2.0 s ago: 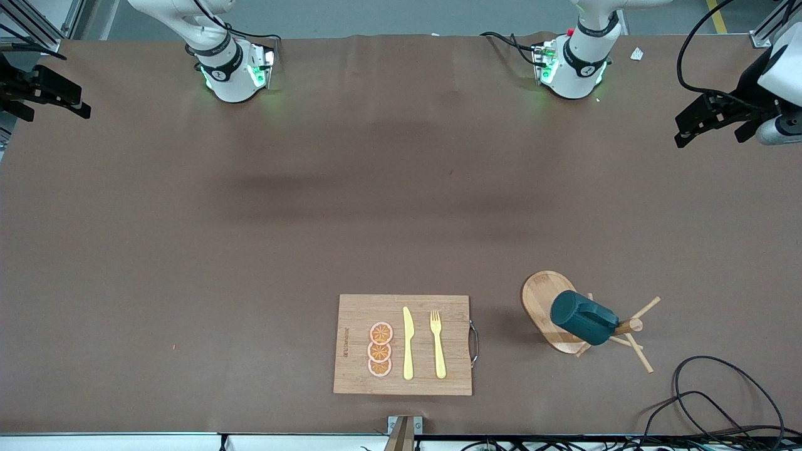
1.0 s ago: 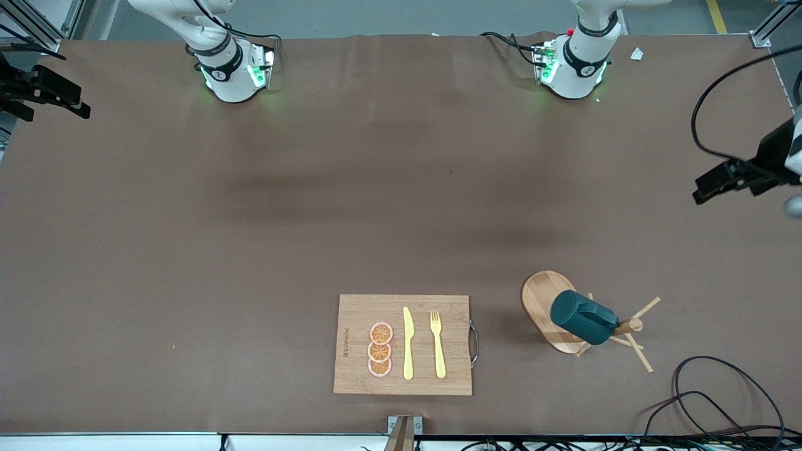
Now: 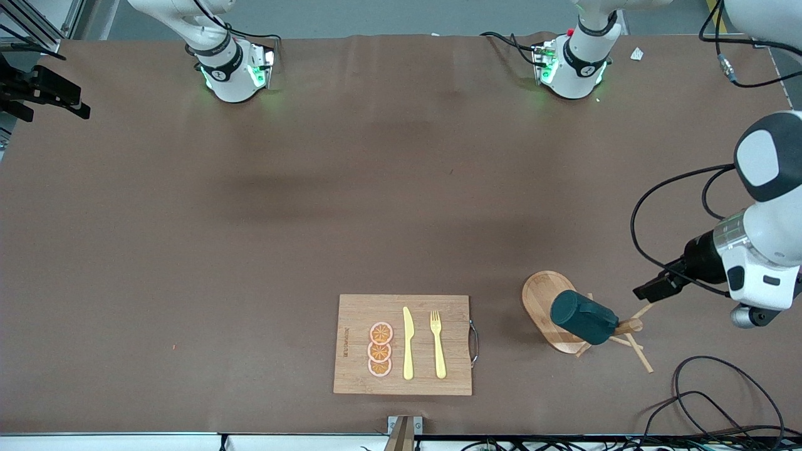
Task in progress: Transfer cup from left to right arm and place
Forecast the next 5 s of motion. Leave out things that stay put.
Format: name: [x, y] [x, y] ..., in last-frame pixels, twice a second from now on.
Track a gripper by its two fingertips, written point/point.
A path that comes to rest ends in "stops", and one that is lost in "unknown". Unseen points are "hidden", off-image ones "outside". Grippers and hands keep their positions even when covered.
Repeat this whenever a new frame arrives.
dark teal mug: [584, 317] [584, 317] [584, 317] [584, 317] [584, 317] [582, 319] [580, 321] [562, 317] [512, 295] [459, 281] [409, 270]
robot's left gripper: [638, 293]/[668, 270] [621, 321]/[638, 294] [608, 323]/[621, 297] [600, 327]/[610, 303] [595, 325]/[603, 306] [591, 321]/[595, 312] [589, 321]/[592, 313] [570, 317]/[573, 309] [523, 295]/[528, 287] [447, 268]/[454, 262] [392, 255]/[400, 253]
robot's right gripper: [34, 116]/[87, 114] [32, 116]/[85, 113] [32, 116]/[85, 113] [32, 116]/[85, 113] [31, 117]/[84, 114] [28, 120]/[82, 117] [26, 121]/[80, 119] [25, 125]/[78, 122] [20, 145]/[70, 146] [39, 170]/[87, 172] [52, 192]/[97, 193]

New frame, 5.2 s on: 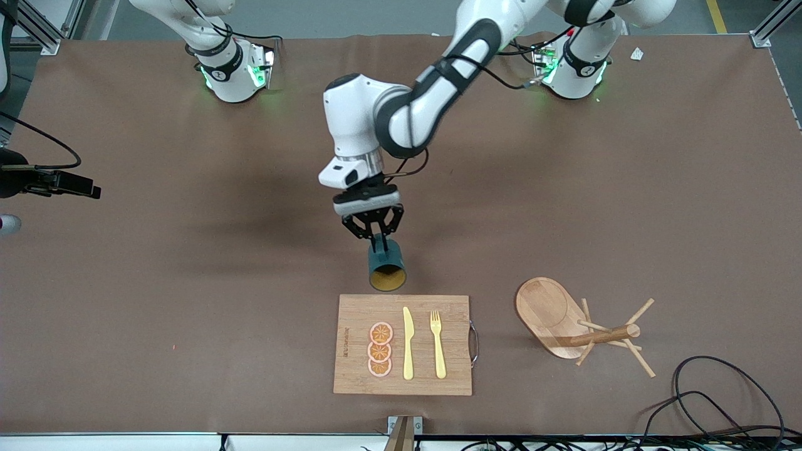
dark teal mug: [386, 266] [353, 248] [338, 232] [341, 224] [341, 219] stops
robot's left gripper: [377, 250]/[385, 248] [344, 231]/[352, 230] [334, 216]/[342, 216] [338, 207]/[345, 207] [331, 197]/[353, 197] [327, 182]/[359, 178] [338, 163]/[372, 150] [386, 182]/[425, 163] [474, 218]/[521, 200] [573, 222]/[627, 212] [655, 212]/[712, 204]
robot's right gripper: [52, 192]/[97, 193] [53, 192]/[98, 193] [53, 192]/[99, 193] [56, 191]/[101, 194] [112, 195]/[153, 203] [217, 210]/[255, 218] [266, 218]/[301, 223] [289, 212]/[324, 215] [298, 211]/[332, 212] [308, 214]/[339, 214] [318, 217]/[333, 217]

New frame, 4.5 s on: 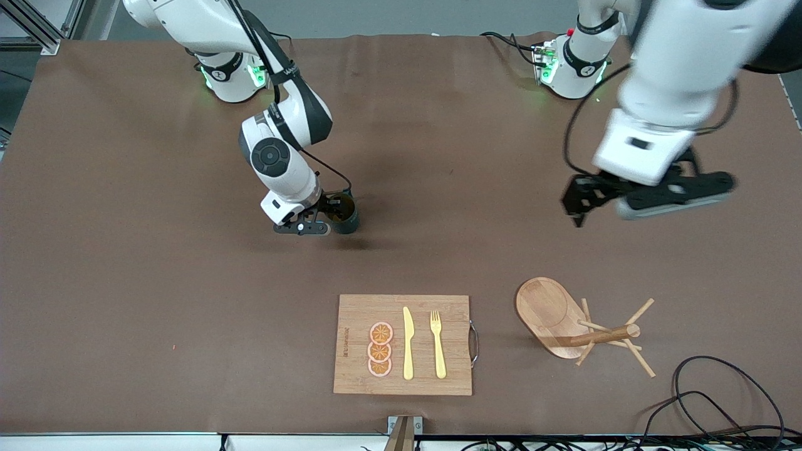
dark teal mug: [342, 213] [341, 215] [336, 217] [304, 222] [251, 229] [205, 239] [189, 245] [181, 246] [183, 249] stops
robot's left gripper: [580, 223]/[634, 213] [656, 209]/[713, 201] [694, 178]/[753, 172] [686, 161]/[744, 157] [684, 160]/[742, 155] [685, 158]/[744, 154] stops
robot's right gripper: [308, 214]/[339, 215] [319, 217]/[332, 217] [324, 218]/[326, 217] [292, 229]/[294, 228] [234, 239]/[235, 238] [191, 250]/[192, 249] [179, 258]/[179, 257] [175, 258]/[175, 257] [175, 260]/[175, 259] [186, 265]/[185, 263] [182, 269]/[176, 250]

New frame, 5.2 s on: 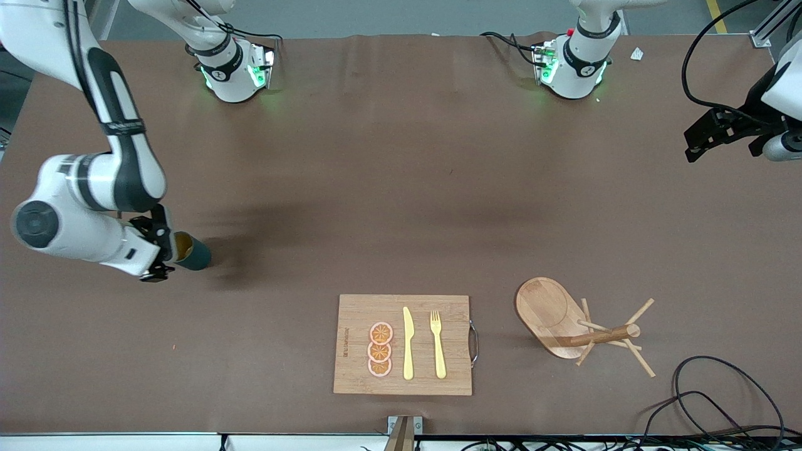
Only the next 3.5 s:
robot's right gripper: [170, 269]/[164, 241] [129, 263]/[145, 225] [93, 231]/[128, 205] [77, 190]/[125, 183] [39, 183]/[91, 179] [46, 172]/[97, 168] [41, 146]/[93, 142] [25, 126]/[80, 122]

